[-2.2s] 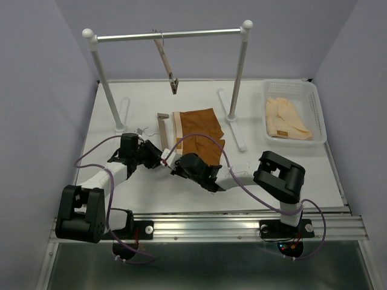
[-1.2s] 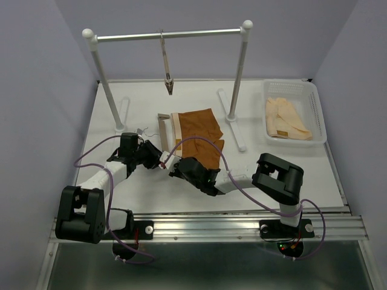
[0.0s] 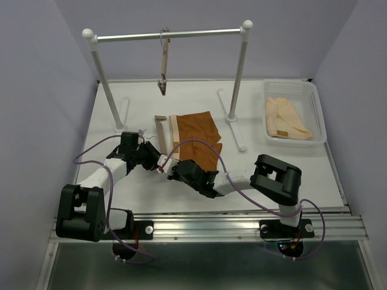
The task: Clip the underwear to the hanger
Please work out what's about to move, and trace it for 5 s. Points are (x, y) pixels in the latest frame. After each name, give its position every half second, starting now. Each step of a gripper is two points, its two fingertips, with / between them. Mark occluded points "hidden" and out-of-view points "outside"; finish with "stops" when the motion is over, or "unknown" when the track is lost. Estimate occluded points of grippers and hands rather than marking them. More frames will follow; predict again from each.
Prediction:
brown underwear with beige waistband: (195, 143) (196, 143) (196, 143) (195, 143) (195, 143) (194, 144) (194, 146) (195, 148) (198, 153) (199, 157) (200, 163)
wooden clip hanger: (161, 139) (160, 139) (160, 139) (160, 140) (160, 141) (160, 142) (162, 143) (164, 143) (168, 142) (176, 146) (182, 151)
robot's left gripper: (166, 163)/(168, 161) (165, 163)/(168, 160) (166, 163)/(168, 161) (165, 164)/(169, 160) (163, 169)/(172, 160) (161, 160)/(171, 150) (162, 149)/(169, 143) (165, 144)/(167, 143) (168, 143)/(170, 142) (180, 149)/(181, 149) (182, 153)/(184, 152)
robot's right gripper: (174, 162)/(174, 162) (174, 162)/(174, 162) (170, 166)/(170, 166) (171, 164)/(171, 164) (171, 163)/(171, 163) (173, 163)/(173, 163) (175, 165)/(175, 165) (176, 167)/(176, 167) (180, 165)/(190, 154) (185, 149)/(196, 144) (180, 143)/(186, 143)

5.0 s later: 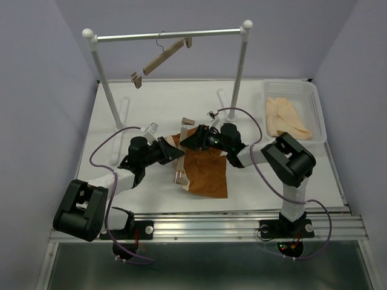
brown underwear with beige waistband: (200, 163) (200, 163) (201, 164) (202, 165) (203, 166) (205, 170) stops
wooden clip hanger: (182, 151) (182, 150) (182, 151) (183, 153) (183, 154) (185, 160) stops
robot's left gripper: (182, 153)/(184, 152) (183, 151)/(184, 150) (183, 154)/(184, 153) (183, 156)/(188, 153) (169, 147)/(179, 143) (167, 130)/(176, 127) (173, 126)/(180, 124) (179, 128)/(186, 127) (184, 127)/(190, 127) (180, 127)/(187, 127) (180, 128)/(187, 128)
robot's right gripper: (180, 143)/(186, 143) (179, 143)/(181, 143) (178, 144)/(179, 144) (178, 144)/(179, 145) (179, 147)/(179, 147) (180, 154)/(180, 154) (180, 156)/(180, 157) (180, 157)/(180, 157) (180, 156)/(180, 156) (179, 157)/(179, 157) (179, 152)/(179, 152)

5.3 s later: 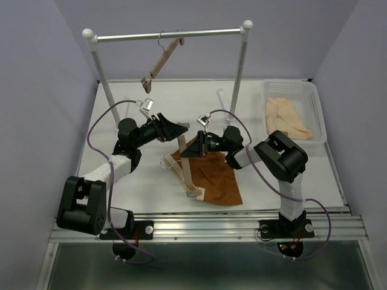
wooden clip hanger: (184, 160) (184, 160) (184, 159) (184, 159) (183, 158) (184, 158) (183, 161) (181, 164) (179, 165) stops
robot's left gripper: (180, 128)/(187, 128) (181, 127)/(188, 127) (181, 126)/(188, 125) (182, 124)/(187, 123) (182, 124)/(185, 123) (183, 123)/(184, 123) (182, 125)/(184, 125) (177, 131)/(178, 130) (176, 131)/(177, 130) (179, 134)/(181, 134) (180, 132)/(181, 132)
robot's right gripper: (179, 154)/(179, 154) (179, 154)/(179, 154) (179, 153)/(179, 153) (179, 153)/(179, 153) (179, 152)/(179, 152) (179, 152)/(179, 151) (180, 151)/(185, 146) (186, 160)/(196, 153) (194, 153)/(207, 149) (205, 146)/(220, 147) (192, 132)/(203, 120)

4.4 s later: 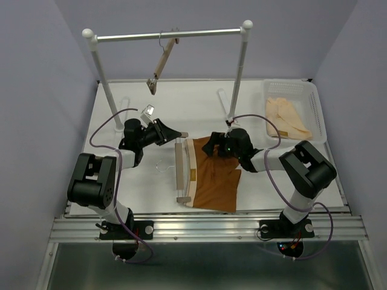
robot's right gripper: (203, 147)/(218, 147) (194, 135)/(205, 125) (190, 136)/(200, 123) (191, 139)/(198, 127) (192, 141)/(197, 132) (194, 139)/(194, 138) (202, 135)/(202, 135) (198, 128)/(198, 128) stops

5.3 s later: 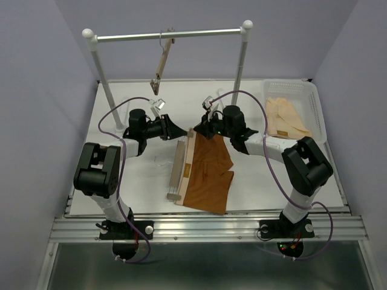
brown underwear with beige waistband: (206, 171) (206, 165) (206, 164) (206, 164) (206, 164) (202, 159) (200, 153) (201, 150) (202, 149) stops
wooden clip hanger: (177, 165) (178, 158) (178, 157) (178, 157) (178, 157) (175, 150) (177, 144) (181, 142) (186, 140) (189, 140) (192, 139)
robot's left gripper: (185, 133)/(187, 133) (181, 133)/(190, 133) (161, 142)/(174, 138) (158, 155)/(167, 151) (159, 153)/(163, 151) (160, 145)/(160, 145) (165, 135)/(165, 135) (172, 132)/(172, 132) (174, 130)/(174, 130) (176, 129)/(176, 129) (174, 130)/(184, 124)
robot's right gripper: (195, 127)/(195, 127) (195, 124)/(195, 124) (195, 123)/(195, 123) (195, 123)/(195, 123) (195, 123)/(195, 123) (193, 121)/(194, 120) (178, 135)/(193, 126) (182, 140)/(200, 134) (178, 148)/(196, 140) (183, 147)/(191, 144) (187, 145)/(190, 144)

